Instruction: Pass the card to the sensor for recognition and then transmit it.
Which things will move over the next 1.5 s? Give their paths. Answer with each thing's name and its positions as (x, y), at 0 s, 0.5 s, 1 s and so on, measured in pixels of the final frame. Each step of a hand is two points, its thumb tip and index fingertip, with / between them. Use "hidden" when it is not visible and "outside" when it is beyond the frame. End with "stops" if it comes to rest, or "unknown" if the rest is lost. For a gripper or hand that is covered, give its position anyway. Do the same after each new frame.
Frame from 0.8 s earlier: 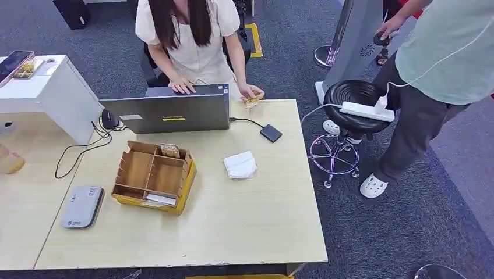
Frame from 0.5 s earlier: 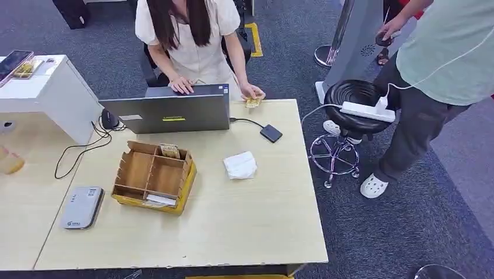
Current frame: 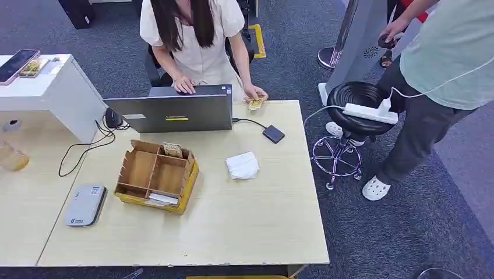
small yellow card: (256, 103) (256, 103) (259, 103) (266, 91)
seated person's right hand, as seen in the image: (257, 99)/(266, 99) (257, 99)/(266, 99) (260, 99)/(268, 99) (269, 86)/(275, 86)

